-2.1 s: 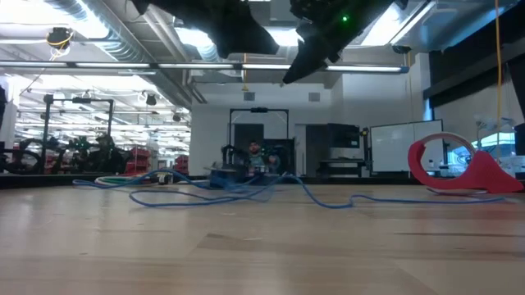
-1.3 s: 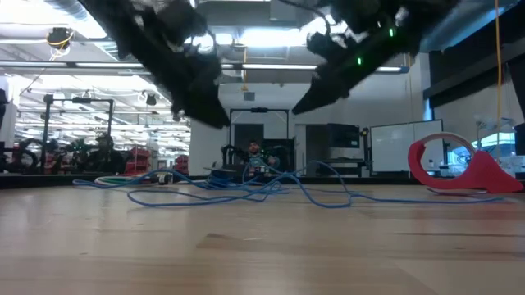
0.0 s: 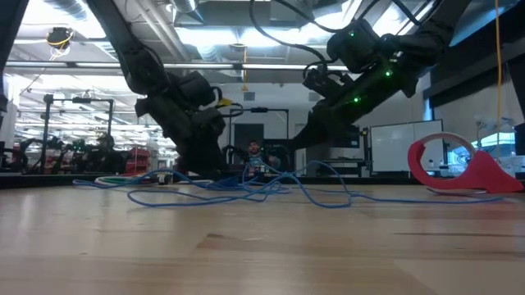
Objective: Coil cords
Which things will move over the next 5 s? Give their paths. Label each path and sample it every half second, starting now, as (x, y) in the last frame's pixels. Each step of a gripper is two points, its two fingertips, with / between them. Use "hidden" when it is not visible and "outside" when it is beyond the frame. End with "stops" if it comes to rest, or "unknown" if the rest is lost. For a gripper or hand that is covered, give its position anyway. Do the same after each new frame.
black cable spool: (223, 179) (228, 155) (233, 131) (241, 92) (249, 53) (254, 34) (254, 32) (258, 31) (270, 17) (276, 7) (276, 8)
blue cord: (258, 188) (258, 186) (258, 185) (259, 178) (260, 171) stops
robot's left gripper: (220, 181)/(225, 173) (232, 170)/(232, 170) (239, 113)/(239, 113) (241, 61)/(241, 61) (249, 26)/(249, 25) (250, 22)/(250, 22) (252, 15)/(252, 15) (252, 16)/(252, 15) (235, 22)/(234, 17) (256, 50)/(257, 47) (262, 42)/(262, 41)
robot's right gripper: (289, 148)/(293, 146) (290, 147)/(293, 145) (297, 115)/(299, 116) (287, 98)/(289, 101) (279, 69)/(280, 73) (275, 31)/(276, 38) (268, 26)/(268, 29) (267, 34)/(267, 34) (288, 5)/(288, 5) stops

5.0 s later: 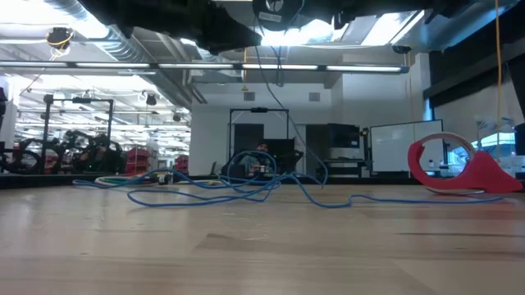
black cable spool: (276, 8) (289, 11) (291, 9) (293, 7) (293, 6) (293, 7) (291, 17) (286, 32) (282, 40) (280, 37) (273, 40)
blue cord: (263, 170) (263, 172) (256, 175) (250, 177) stops
robot's left gripper: (262, 42)/(262, 41) (234, 66)/(234, 66) (204, 105)/(204, 105) (176, 139)/(176, 139) (163, 153)/(164, 153) (179, 139)/(185, 140) (220, 81)/(224, 79) (229, 67)/(231, 65) (235, 86)/(239, 85) (238, 93)/(243, 92) (241, 93)/(241, 93)
robot's right gripper: (288, 7)/(288, 7) (300, 8)/(301, 9) (306, 7)/(306, 8) (306, 5)/(306, 5) (305, 3)/(306, 3) (306, 3)/(306, 3) (305, 7)/(306, 7) (297, 30)/(297, 30) (292, 37)/(293, 37) (292, 37)/(293, 37) (288, 35)/(289, 35)

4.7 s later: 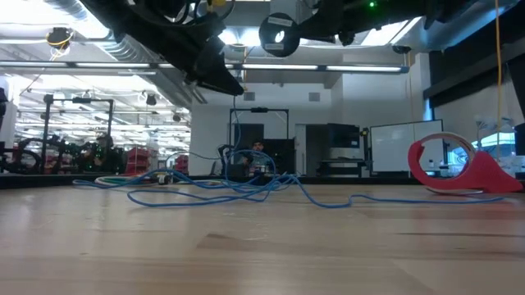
black cable spool: (280, 35) (269, 43) (264, 48) (263, 50) (262, 56) (261, 62) (258, 57) stops
robot's left gripper: (239, 93)/(242, 92) (248, 103)/(249, 103) (278, 106)/(279, 106) (296, 77)/(297, 77) (287, 55)/(287, 55) (287, 36)/(287, 36) (262, 16)/(262, 16) (222, 44)/(222, 44) (215, 76)/(216, 75) (250, 113)/(256, 110) (262, 117)/(268, 114)
robot's right gripper: (291, 35)/(292, 35) (281, 44)/(282, 44) (277, 49)/(278, 49) (277, 51)/(278, 51) (278, 59)/(278, 59) (273, 62)/(274, 62) (272, 60)/(272, 60) (270, 58)/(270, 58) stops

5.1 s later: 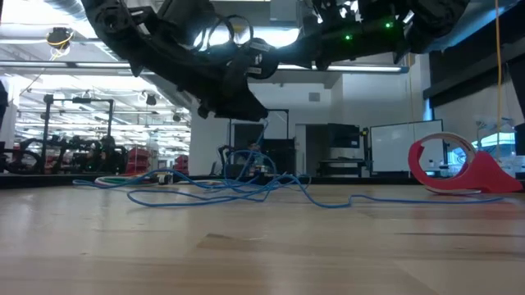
black cable spool: (258, 59) (259, 58) (258, 55) (258, 54) (258, 48) (258, 45) (259, 50) (259, 54) (258, 53) (257, 50) (257, 48)
robot's left gripper: (260, 119)/(266, 116) (260, 125)/(266, 122) (272, 120)/(272, 120) (289, 89)/(289, 89) (276, 111)/(276, 111) (292, 73)/(292, 73) (294, 64)/(294, 64) (294, 37)/(294, 37) (267, 16)/(267, 16) (229, 52)/(229, 52) (238, 90)/(238, 89)
robot's right gripper: (270, 56)/(270, 56) (269, 55)/(270, 55) (270, 54)/(270, 55) (269, 53)/(270, 54) (270, 44)/(270, 44) (269, 40)/(269, 40) (272, 51)/(272, 51) (272, 57)/(273, 57) (273, 59)/(273, 59) (271, 56)/(271, 57) (268, 40)/(268, 41)

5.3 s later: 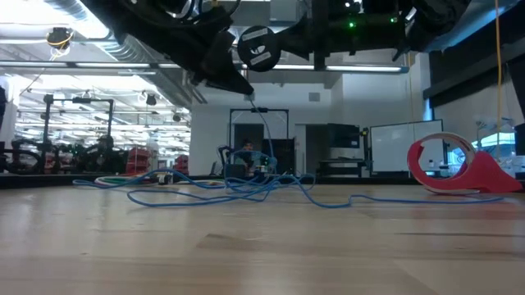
black cable spool: (259, 48) (259, 49) (259, 50) (259, 51) (259, 51) (259, 52) (259, 52) (259, 52) (258, 34) (255, 17) (247, 29)
robot's left gripper: (251, 93)/(251, 93) (250, 92)/(252, 91) (248, 89)/(252, 89) (233, 70)/(236, 68) (224, 72)/(226, 70) (207, 86)/(209, 84) (203, 75)/(204, 72) (206, 72)/(206, 72) (227, 84)/(227, 83) (266, 68)/(266, 68) (270, 36)/(271, 35)
robot's right gripper: (268, 38)/(268, 39) (268, 41)/(268, 41) (268, 43)/(268, 43) (268, 43)/(268, 43) (268, 44)/(268, 45) (268, 44)/(268, 45) (268, 44)/(268, 45) (268, 44)/(268, 45) (268, 27)/(268, 28) (266, 11)/(267, 11) (259, 26)/(259, 26)

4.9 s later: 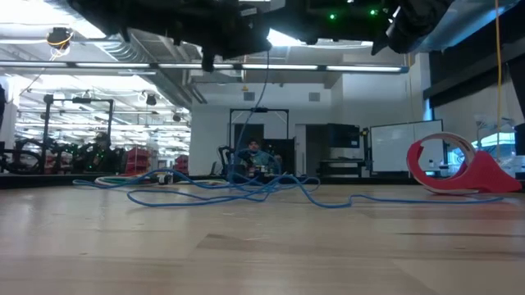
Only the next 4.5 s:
black cable spool: (248, 27) (246, 38) (248, 58) (248, 59) (248, 60) (248, 61) (248, 60) (246, 45) (246, 42) (249, 55)
robot's left gripper: (272, 44)/(272, 44) (262, 9)/(263, 9) outside (217, 47)/(217, 46) (227, 106)/(233, 104) (227, 114)/(232, 113) (231, 121)/(231, 121) (250, 93)/(250, 92) (265, 60)/(265, 60) (257, 18)/(257, 18)
robot's right gripper: (260, 20)/(260, 20) (256, 34)/(256, 34) (256, 47)/(256, 47) (256, 47)/(256, 47) (256, 48)/(256, 48) (256, 50)/(256, 50) (256, 49)/(256, 49) (255, 34)/(255, 34) (259, 31)/(259, 31) (260, 50)/(260, 50)

